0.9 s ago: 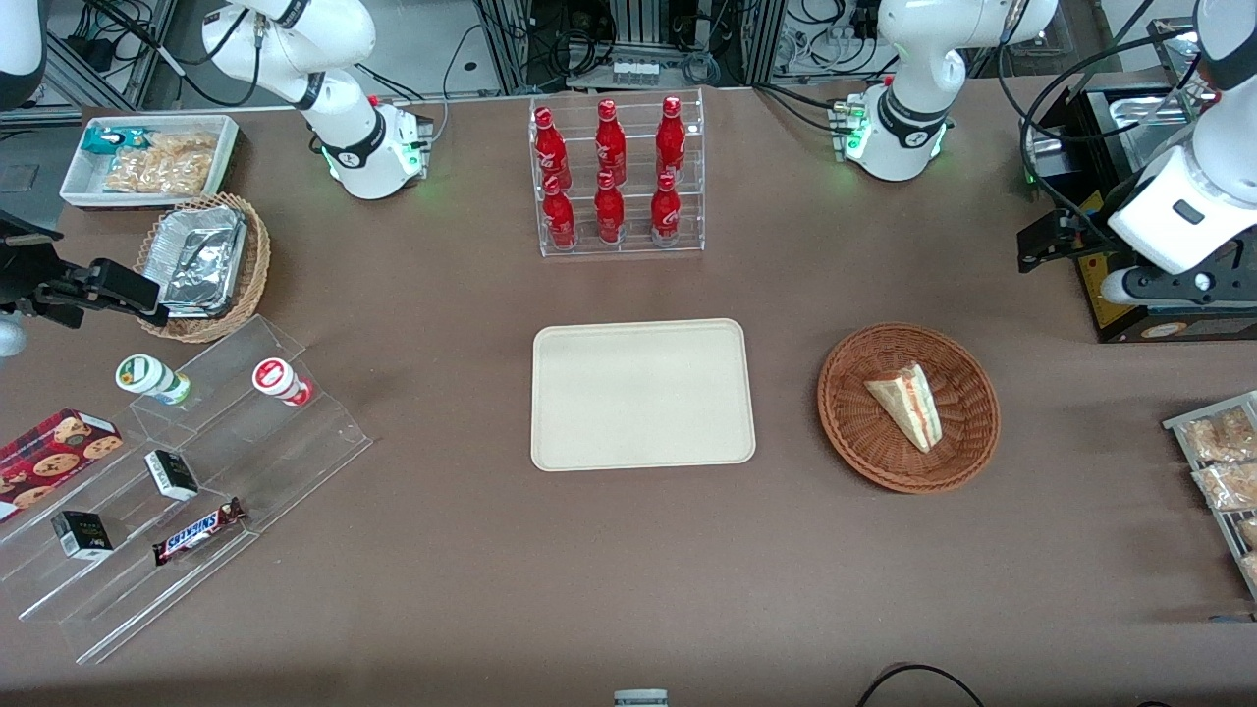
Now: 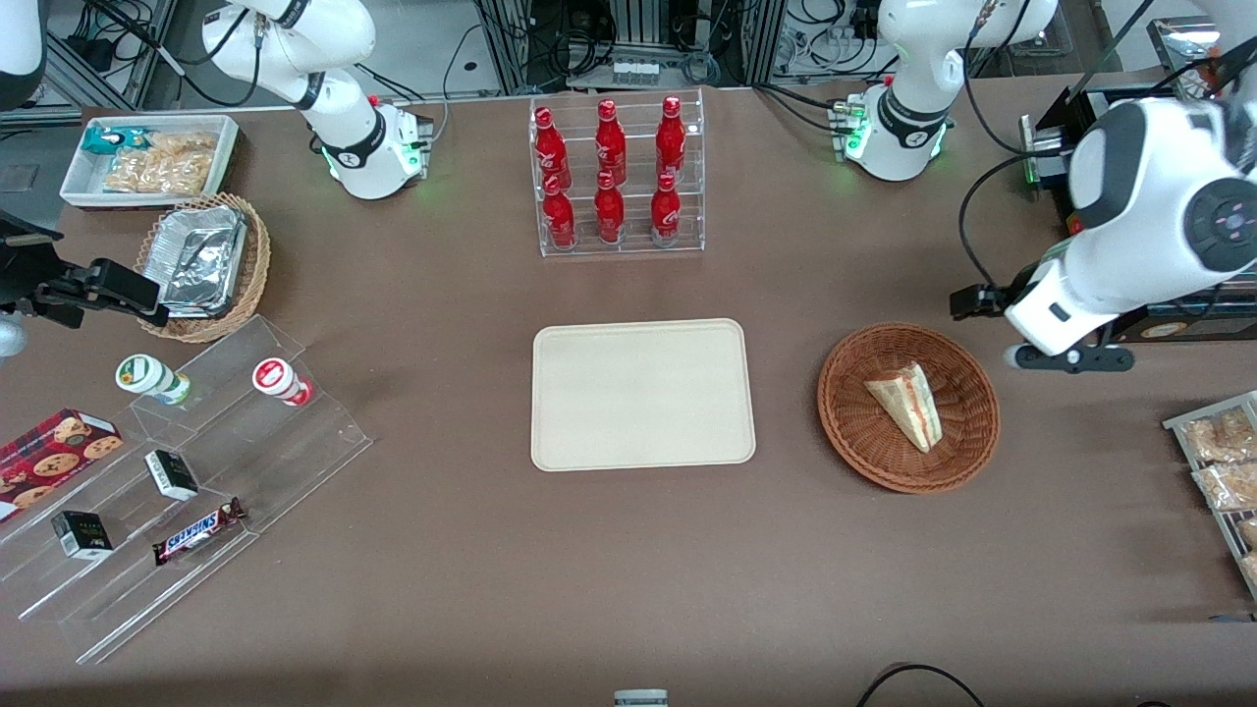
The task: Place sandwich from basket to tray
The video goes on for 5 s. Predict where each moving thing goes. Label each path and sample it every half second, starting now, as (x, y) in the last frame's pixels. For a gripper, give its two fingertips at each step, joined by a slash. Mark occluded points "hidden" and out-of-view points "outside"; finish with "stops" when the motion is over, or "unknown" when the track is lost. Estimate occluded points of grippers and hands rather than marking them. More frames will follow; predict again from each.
triangular wrapped sandwich: (907, 405) (907, 405) (908, 405) (910, 407) (913, 407) (895, 416) (732, 414) (648, 403) stops
gripper: (957, 315)/(1022, 316) (916, 366)/(970, 351) (890, 399)/(929, 368) (885, 400)/(919, 372) (901, 388)/(913, 379) (885, 384)/(894, 381) (732, 386)/(741, 384) (647, 374)/(656, 373) (635, 376)/(643, 376) (620, 380)/(652, 377) (643, 387)/(701, 376)

